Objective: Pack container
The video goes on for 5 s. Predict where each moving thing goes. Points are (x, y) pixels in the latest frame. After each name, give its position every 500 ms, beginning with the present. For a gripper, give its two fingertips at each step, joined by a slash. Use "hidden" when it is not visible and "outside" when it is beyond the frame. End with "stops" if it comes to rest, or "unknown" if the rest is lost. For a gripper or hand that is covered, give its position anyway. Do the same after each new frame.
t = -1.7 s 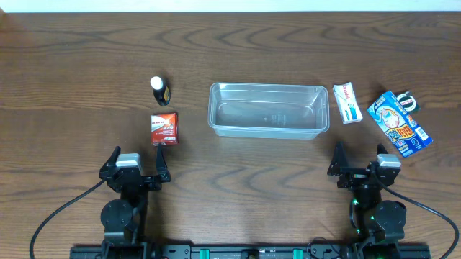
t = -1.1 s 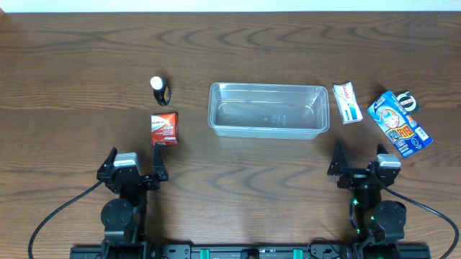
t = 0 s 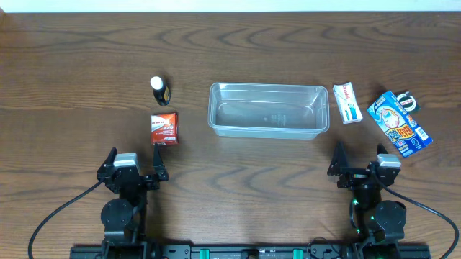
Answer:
robot's right gripper: (340, 143)/(378, 145) (340, 143)/(378, 145) (340, 143)/(378, 145) (340, 143)/(378, 145) (340, 143)/(378, 145) (340, 143)/(378, 145) (363, 134)/(400, 143) (421, 88)/outside (429, 81)/outside (450, 107)/outside (435, 117)/outside

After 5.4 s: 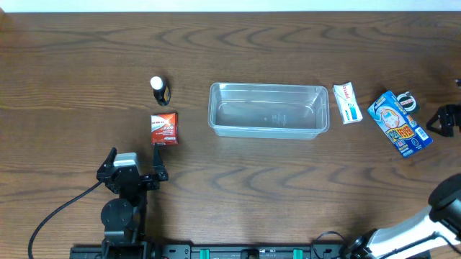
blue KoolFever box: (400, 124) (400, 124) (400, 124) (400, 124) (400, 124) (400, 124) (400, 123) (404, 105) (383, 58) (309, 60) (281, 88)
robot's right gripper: (429, 125)/outside (425, 128)/(453, 125) (394, 102)/(424, 85) (383, 116)/(409, 102) (394, 130)/(419, 119) (395, 125)/(411, 120) (399, 123)/(405, 121) (403, 122)/(403, 122) (397, 42)/(397, 42) (297, 56)/(297, 56) (282, 86)/(282, 86)

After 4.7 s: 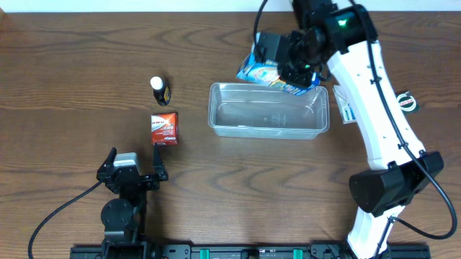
blue KoolFever box: (279, 73) (283, 98) (290, 112) (291, 114) (291, 115) (291, 117) (290, 119) (288, 120) (285, 115) stops
robot's right gripper: (281, 72)/(281, 72) (284, 95)/(284, 95) (289, 109)/(289, 109) (292, 106)/(292, 106) (289, 114)/(289, 114) (290, 116)/(290, 116) (290, 124)/(290, 117) (289, 126)/(289, 109) (292, 111)/(296, 91) (281, 86)/(291, 68) (329, 72)/(351, 63)

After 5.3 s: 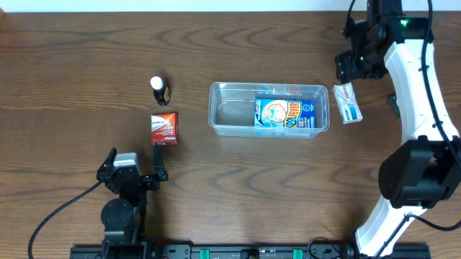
white Panadol pack: (347, 103) (347, 103) (347, 103) (347, 103) (348, 102) (352, 99) (355, 96) (371, 57) (308, 83) (284, 113) (282, 115)
robot's right gripper: (338, 76)/(364, 69) (337, 92)/(369, 88) (335, 96)/(366, 92) (339, 93)/(369, 90) (335, 104)/(361, 102) (339, 106)/(353, 105) (343, 106)/(355, 105) (361, 58)/(375, 56) (305, 76)/(320, 65) (291, 104)/(302, 88) (290, 94)/(290, 94)

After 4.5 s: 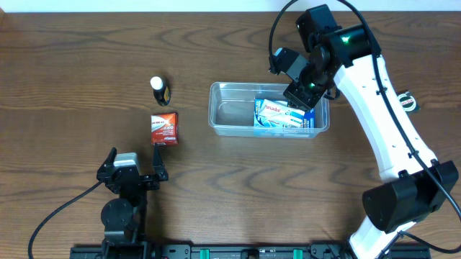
robot's right gripper: (291, 104)/(302, 88) (290, 96)/(290, 96) (288, 107)/(288, 107) (289, 102)/(289, 102) (288, 100)/(288, 100) (289, 99)/(289, 99) (290, 101)/(290, 101) (290, 102)/(291, 102) (288, 104)/(289, 104) (285, 106)/(285, 106) (282, 110)/(282, 110)

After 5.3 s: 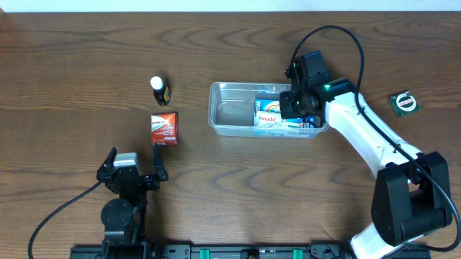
robot's right gripper: (287, 107)/(287, 107) (312, 77)/(312, 77) (436, 89)/(438, 90) (425, 92)/outside (398, 108)/(428, 102) (396, 100)/(427, 93) (387, 101)/(416, 94) (386, 107)/(414, 102) (391, 107)/(416, 106) (392, 109)/(416, 109) (385, 106)/(412, 108)

